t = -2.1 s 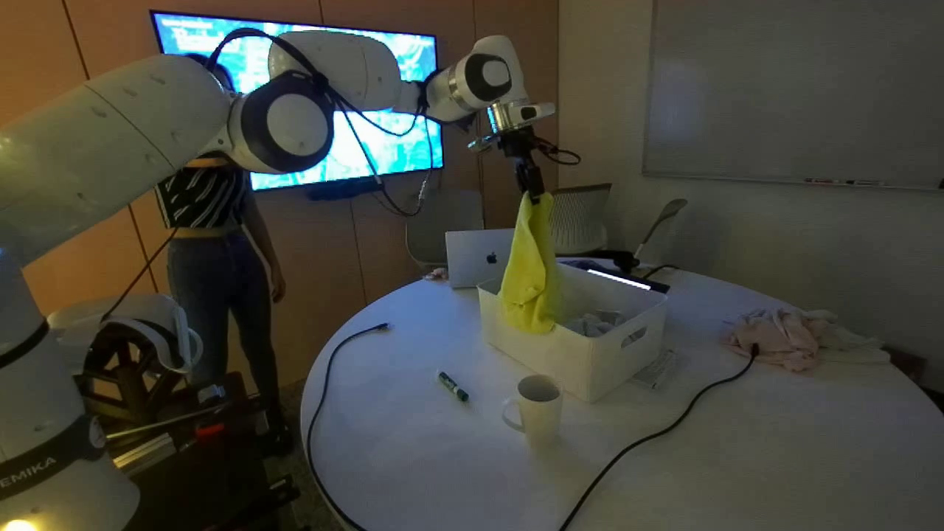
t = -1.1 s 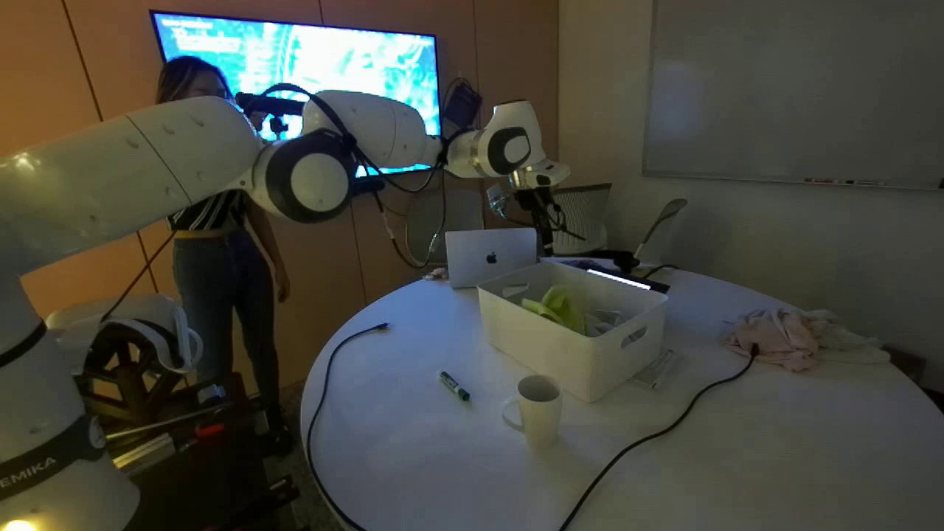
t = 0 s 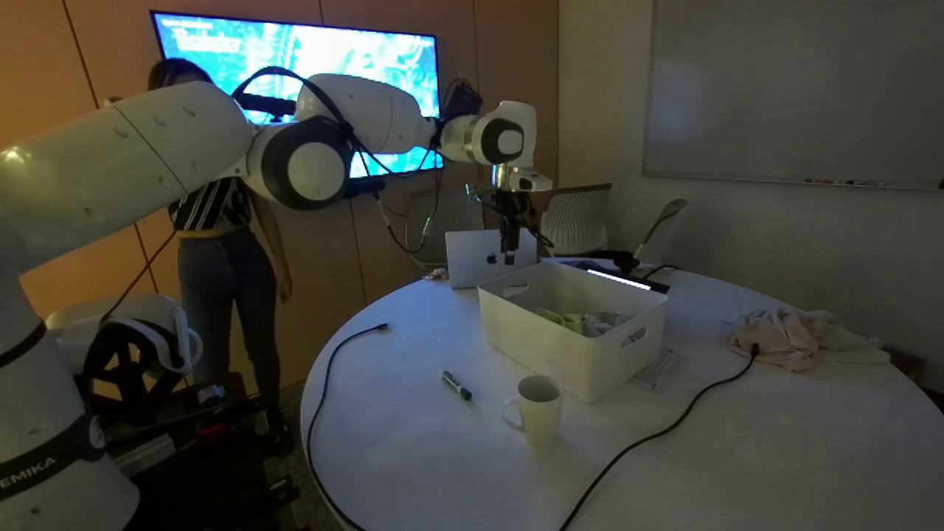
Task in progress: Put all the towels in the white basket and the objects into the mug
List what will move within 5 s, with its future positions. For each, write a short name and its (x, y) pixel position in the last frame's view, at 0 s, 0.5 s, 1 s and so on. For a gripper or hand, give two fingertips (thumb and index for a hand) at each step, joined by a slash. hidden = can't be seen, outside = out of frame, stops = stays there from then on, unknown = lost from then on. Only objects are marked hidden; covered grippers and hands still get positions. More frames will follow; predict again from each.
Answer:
white VR controller: (115, 106) (50, 87) (3, 62) hidden (78, 130) (115, 148) (146, 164) (165, 184) (158, 192) stops
hand on the left: outside (46, 93)/(60, 103) (6, 71)/(15, 77) outside (72, 134)/(89, 145) (108, 153)/(121, 163) (140, 167)/(153, 178) (154, 182)/(165, 192) (145, 196)/(155, 206) stops
hand on the right: (280, 292)/(283, 302) (273, 294)/(276, 304) (249, 301)/(254, 311) (246, 302)/(251, 313) (251, 300)/(254, 310) (255, 298)/(259, 309) (259, 295)/(263, 306) (264, 295)/(268, 305) stops
gripper: (511, 264)/(507, 253) (511, 284)/(514, 269) (526, 292)/(535, 275) (515, 305)/(524, 287) (458, 328)/(469, 308) (413, 364)/(428, 341) (418, 368)/(436, 346) (440, 364)/(459, 343) (442, 379)/(465, 359) (448, 392)/(474, 372) (443, 398)/(471, 379)

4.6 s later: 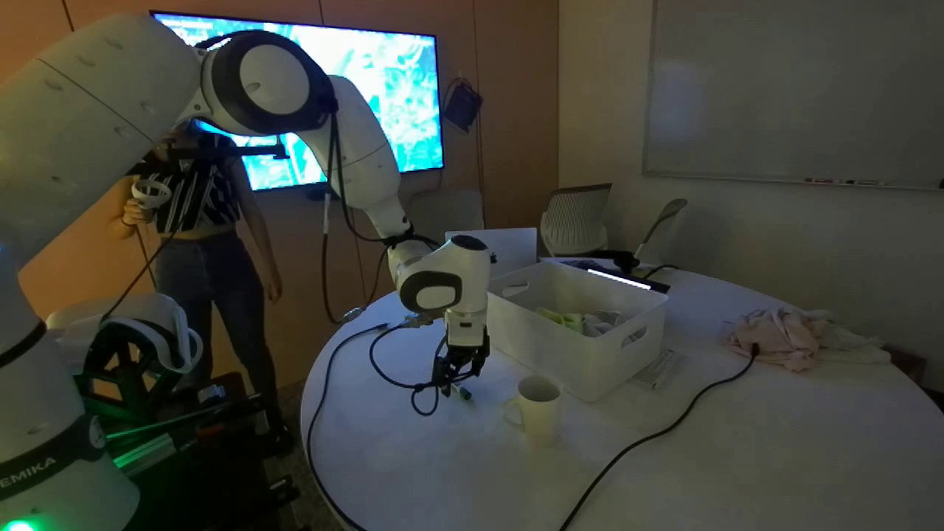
green marker: (454, 385) (454, 385) (454, 385) (454, 385) (454, 385) (456, 383) (463, 375) (471, 368) (482, 362) (500, 360) (523, 360)
white VR controller: (150, 195) (153, 194) (154, 195) (156, 196) (158, 194) (158, 190) (152, 173) (147, 156) stops
hand on the left: (137, 199)/(149, 209) (138, 197)/(150, 207) (139, 198)/(151, 207) (141, 198)/(152, 207) (142, 196)/(154, 205) (142, 191)/(154, 200) (137, 172)/(149, 181) (131, 153)/(144, 163) (126, 143)/(139, 153) stops
gripper: (447, 394)/(474, 375) (443, 398)/(471, 380) (442, 399)/(470, 381) (442, 402)/(471, 385) (448, 400)/(472, 385) (459, 395)/(471, 387) (463, 399)/(469, 395) (477, 386)/(482, 382) (491, 365)/(496, 362) (510, 367)/(515, 363) (536, 370)/(542, 365)

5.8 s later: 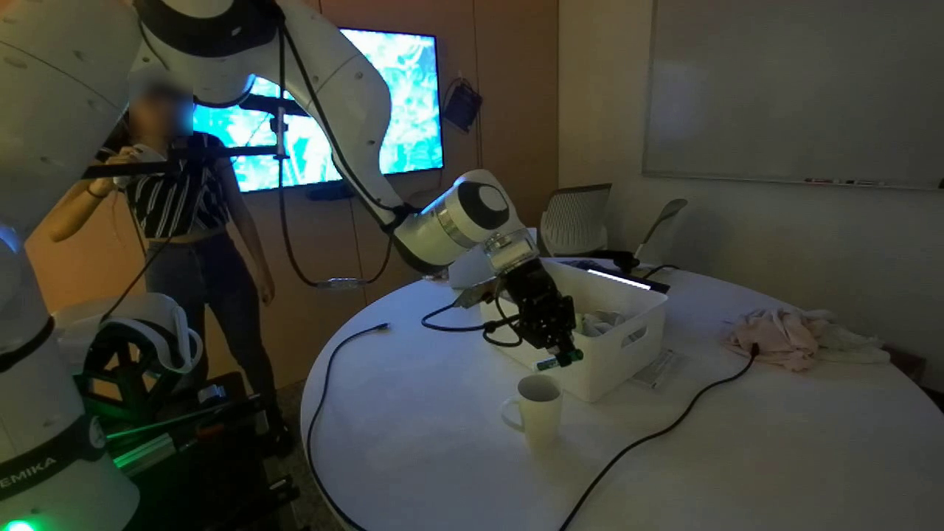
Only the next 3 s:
green marker: (559, 360) (557, 362) (549, 365) (545, 375) (544, 404) stops
white VR controller: (145, 158) (149, 163) (155, 170) (154, 164) (143, 148) (109, 86) (80, 32)
hand on the left: (130, 150)/(142, 161) (135, 158)/(147, 168) (137, 167)/(149, 177) (138, 162)/(149, 172) (130, 146)/(142, 156) (99, 88)/(113, 100) (72, 38)/(89, 52)
hand on the right: (263, 295)/(267, 305) (263, 294)/(267, 305) (263, 293)/(267, 303) (263, 292)/(267, 303) (263, 294)/(267, 304) (250, 259)/(250, 269) (239, 229)/(234, 239)
gripper: (569, 363)/(575, 358) (568, 361)/(574, 356) (555, 362)/(562, 357) (555, 354)/(564, 348) (542, 341)/(564, 323) (530, 313)/(544, 294) (500, 291)/(507, 274)

